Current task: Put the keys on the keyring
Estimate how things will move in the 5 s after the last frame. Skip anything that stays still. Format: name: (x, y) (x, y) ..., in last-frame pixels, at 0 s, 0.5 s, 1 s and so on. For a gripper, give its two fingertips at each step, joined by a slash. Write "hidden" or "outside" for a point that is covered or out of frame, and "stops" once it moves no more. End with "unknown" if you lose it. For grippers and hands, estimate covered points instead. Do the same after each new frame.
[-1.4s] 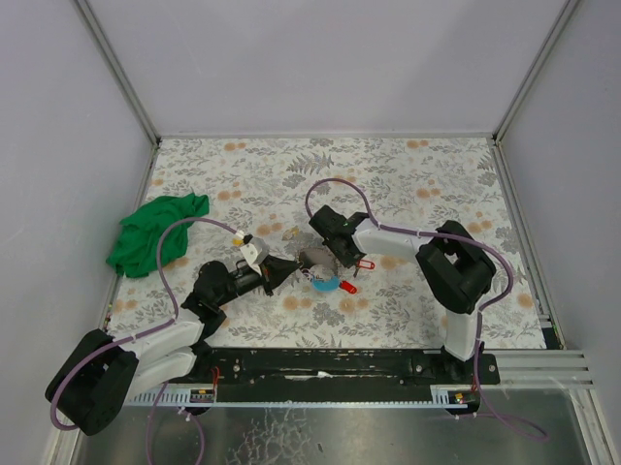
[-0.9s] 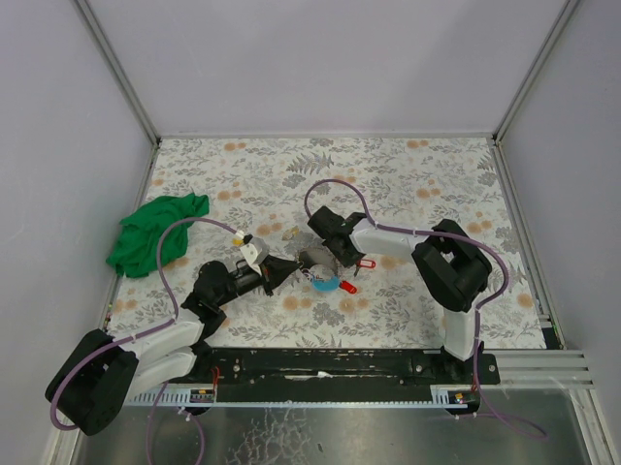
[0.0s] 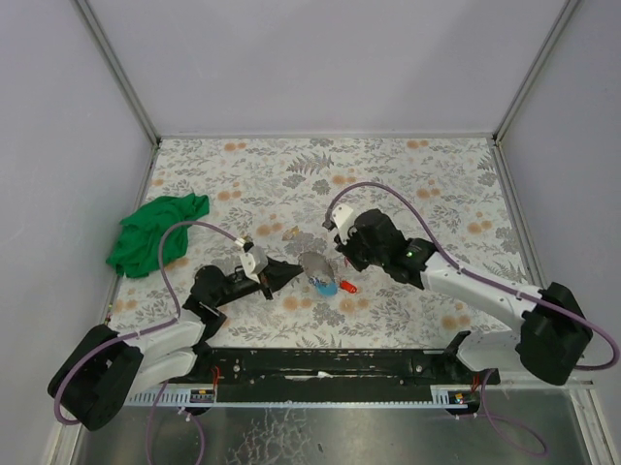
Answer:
key with red and white tag: (345, 260) (339, 266) (333, 273) (329, 278) stops
robot's left gripper: (304, 268)/(304, 268) (313, 268)/(313, 268) (313, 273)/(313, 273) stops
robot's right gripper: (344, 252)/(344, 252) (334, 261)/(334, 261) (328, 273)/(328, 273) stops

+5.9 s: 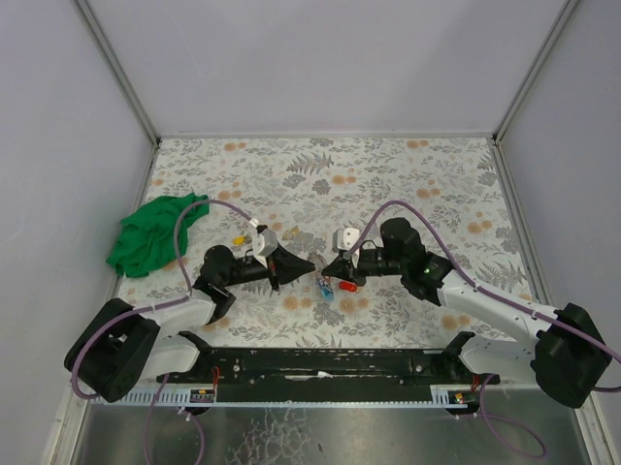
robot's left gripper: (315, 265)/(315, 265) (309, 264)/(309, 264) (307, 256)/(308, 257) (305, 254)/(310, 263) (312, 261)/(315, 271) (316, 267)/(317, 278) (317, 266)/(318, 277) (319, 269)/(320, 275) (320, 267)/(320, 267) (315, 256)/(315, 256) (313, 254)/(313, 254)

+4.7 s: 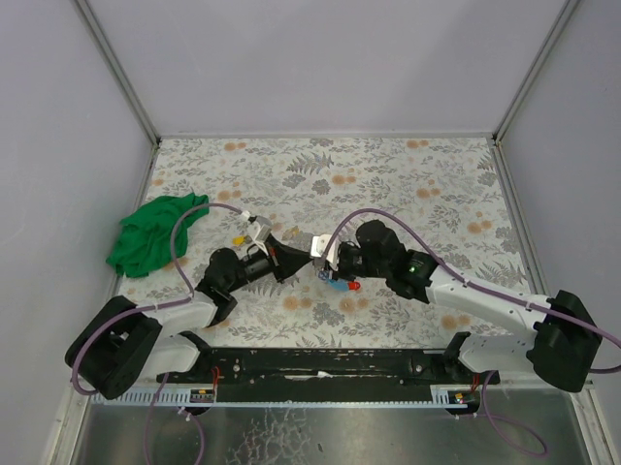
robot's left gripper: (313, 254)/(313, 254) (310, 252)/(312, 254) (308, 252)/(313, 262) (315, 260)/(318, 270) (317, 266)/(319, 275) (317, 265)/(319, 274) (319, 269)/(320, 275) (321, 268)/(321, 268) (317, 260)/(317, 260) (316, 255)/(316, 255) (314, 251)/(315, 252)

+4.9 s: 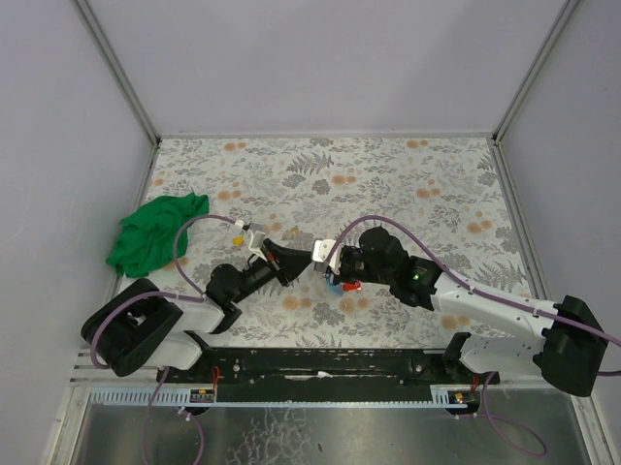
metal keyring with blue handle: (330, 274) (330, 275) (330, 275) (332, 274) (334, 274) (335, 272) (333, 271) (334, 268) (349, 248) hidden (360, 246)
key with solid red tag: (350, 286) (351, 286) (352, 286) (353, 286) (355, 285) (357, 284) hidden hidden (354, 276) (354, 258) (355, 248)
robot's left gripper: (315, 252)/(315, 252) (306, 246)/(311, 253) (318, 253)/(321, 263) (321, 262)/(322, 270) (322, 268)/(322, 270) (325, 269)/(325, 269) (323, 261)/(323, 261) (318, 248)/(320, 251) (279, 226)/(302, 240) (235, 229)/(264, 226) (233, 228)/(261, 219)
robot's right gripper: (319, 263)/(319, 263) (326, 259)/(326, 259) (327, 262)/(327, 262) (326, 264)/(326, 264) (326, 266)/(326, 266) (325, 267)/(325, 267) (331, 265)/(331, 265) (332, 260)/(332, 260) (367, 222)/(367, 222) (395, 214)/(395, 214) (395, 253)/(398, 252)

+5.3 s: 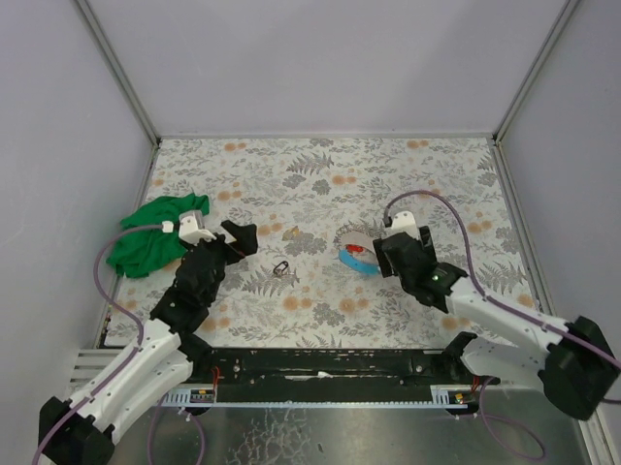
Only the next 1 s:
robot's left gripper: (227, 234)/(255, 224) (222, 247)/(250, 238) (222, 250)/(249, 240)
robot's right gripper: (389, 257)/(419, 249) (402, 255)/(437, 252) (401, 257)/(436, 255)

